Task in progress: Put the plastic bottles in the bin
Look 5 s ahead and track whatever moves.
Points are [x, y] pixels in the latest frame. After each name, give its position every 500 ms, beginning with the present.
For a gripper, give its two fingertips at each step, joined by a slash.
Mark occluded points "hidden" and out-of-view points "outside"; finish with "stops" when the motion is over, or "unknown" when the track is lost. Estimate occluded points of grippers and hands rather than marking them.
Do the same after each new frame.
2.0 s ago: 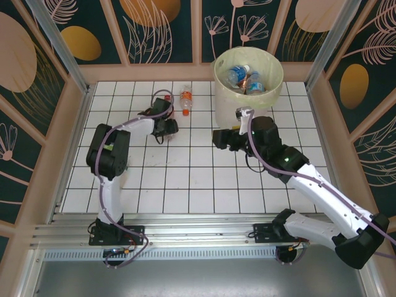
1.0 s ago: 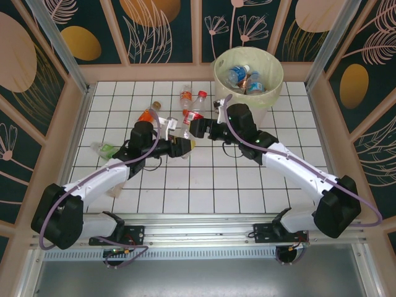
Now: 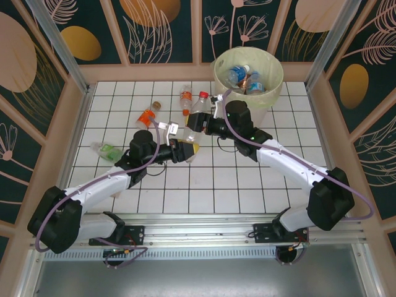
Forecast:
red-label cola bottle: [195, 127] [202, 118] [209, 108] [230, 88] [260, 60] [273, 58] [264, 67] [252, 75] [246, 76] stops
robot's left gripper: [194, 145]/[198, 147] [195, 144]/[201, 146] [188, 135]/[199, 143] [170, 125]/[186, 138] [166, 126]/[184, 139] [166, 126]/[184, 140] [168, 127]/[185, 141] stops
robot's right gripper: [186, 119]/[196, 121] [188, 119]/[196, 120] [196, 109]/[205, 109] [226, 75]/[238, 74] [258, 48]/[271, 50] [273, 42]/[284, 47] [263, 56]/[273, 61] [249, 68]/[258, 74] [239, 68]/[250, 74] [245, 60]/[259, 67] [235, 55]/[246, 57]

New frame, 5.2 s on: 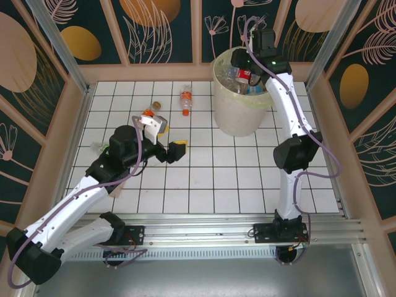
robot's left gripper: [169, 129]/[187, 142] [169, 129]/[187, 142] [170, 129]/[187, 142] [169, 129]/[186, 140] [162, 122]/[183, 130] [166, 107]/[188, 109] [172, 101]/[192, 101] [171, 100]/[189, 100] [177, 104]/[190, 104] [181, 104]/[189, 104] [183, 107]/[191, 107]
robot's right gripper: [236, 58]/[246, 60] [244, 62]/[254, 64] [241, 64]/[251, 65] [237, 68]/[246, 70] [239, 66]/[249, 68] [241, 99]/[251, 99] [235, 126]/[245, 124] [225, 142]/[240, 138] [225, 143]/[240, 139] [225, 142]/[240, 138] [227, 140]/[243, 137]

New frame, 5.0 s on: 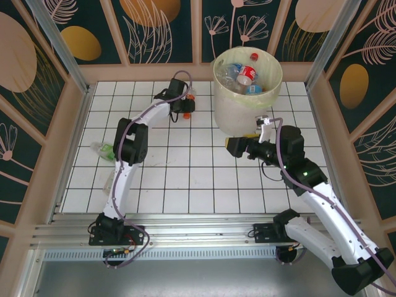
small bottle with orange cap: [189, 102] [186, 113] [185, 121] [190, 126] [194, 130] [207, 122] [234, 94] [264, 66] [270, 66] [268, 71] [267, 73]
robot's left gripper: [183, 107]/[191, 107] [179, 114]/[188, 112] [183, 133]/[190, 133] [189, 137]/[195, 138] [192, 139]/[198, 141] [189, 137]/[200, 142] [179, 132]/[191, 143] [169, 133]/[184, 146] [170, 135]/[185, 147] stops
robot's right gripper: [227, 140]/[243, 137] [221, 140]/[237, 141] [203, 129]/[218, 133] [188, 124]/[201, 127] [190, 124]/[198, 127] [190, 124]/[199, 125] [211, 89]/[222, 89] [261, 55]/[276, 57] [266, 54]/[279, 56] [266, 60]/[279, 61] [263, 66]/[276, 66]

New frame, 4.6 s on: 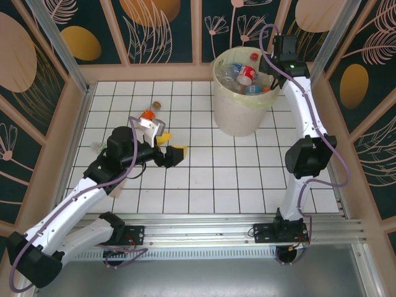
orange-label bottle with brown cap: [148, 116] [148, 116] [148, 116] [148, 116] [148, 116] [148, 116] [148, 116] [148, 116] [149, 117] [150, 117] [161, 116]
robot's left gripper: [172, 136]/[186, 148] [172, 137]/[187, 148] [172, 137]/[187, 148] [165, 132]/[183, 142] [162, 130]/[181, 137] [154, 118]/[177, 122] [142, 112]/[163, 114] [131, 117]/[150, 118] [140, 123]/[154, 123] [144, 124]/[154, 124] [158, 128]/[167, 126]
robot's right gripper: [266, 63]/[279, 64] [262, 66]/[274, 66] [255, 69]/[271, 69] [251, 67]/[269, 67] [257, 58]/[274, 59] [243, 76]/[258, 78] [222, 104]/[240, 101] [211, 122]/[227, 117] [211, 120]/[228, 116] [213, 121]/[230, 118] [211, 118]/[226, 120]

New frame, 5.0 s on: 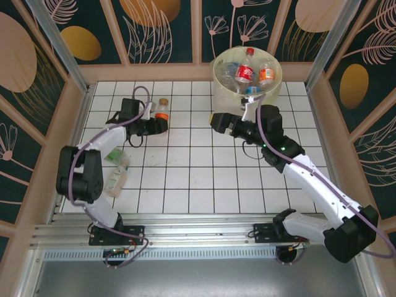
orange-label bottle with brown cap: [161, 116] [180, 119] [190, 120] [194, 120] [194, 119] [218, 88] [246, 52] [241, 51] [234, 52] [230, 52] [235, 58]
robot's left gripper: [158, 128]/[167, 126] [180, 126]/[187, 130] [189, 130]/[195, 135] [192, 130]/[197, 135] [190, 129]/[200, 136] [183, 124]/[193, 135] [171, 131]/[185, 140] [164, 135]/[180, 144] [164, 137]/[180, 147] stops
robot's right gripper: [211, 118]/[226, 120] [196, 122]/[209, 125] [186, 121]/[197, 123] [186, 121]/[194, 122] [186, 119]/[194, 120] [208, 88]/[219, 88] [244, 47]/[257, 50] [237, 47]/[246, 54] [234, 44]/[240, 52] [233, 42]/[241, 54] [240, 45]/[248, 56]

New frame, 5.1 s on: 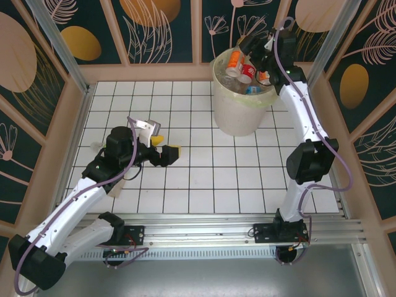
orange-label bottle with brown cap: [236, 60] [236, 60] [235, 64] [234, 66] stops
green-label bottle: [108, 152] [108, 152] [108, 152] [108, 152] [108, 152] [108, 152] [108, 152] [108, 152] [108, 152] [110, 151] [129, 132]
robot's left gripper: [164, 139]/[180, 148] [164, 138]/[180, 148] [163, 138]/[179, 147] [163, 138]/[179, 147] [159, 136]/[177, 144] [131, 133]/[155, 130] [112, 140]/[133, 129] [97, 159]/[113, 143] [102, 162]/[115, 148] [108, 158]/[116, 148] [117, 142]/[126, 134]
robot's right gripper: [242, 43]/[250, 53] [242, 30]/[252, 36] [236, 47]/[244, 50] [233, 55]/[241, 58] [234, 50]/[243, 55] [232, 65]/[245, 66] [214, 115]/[229, 111] [206, 133]/[222, 126] stops

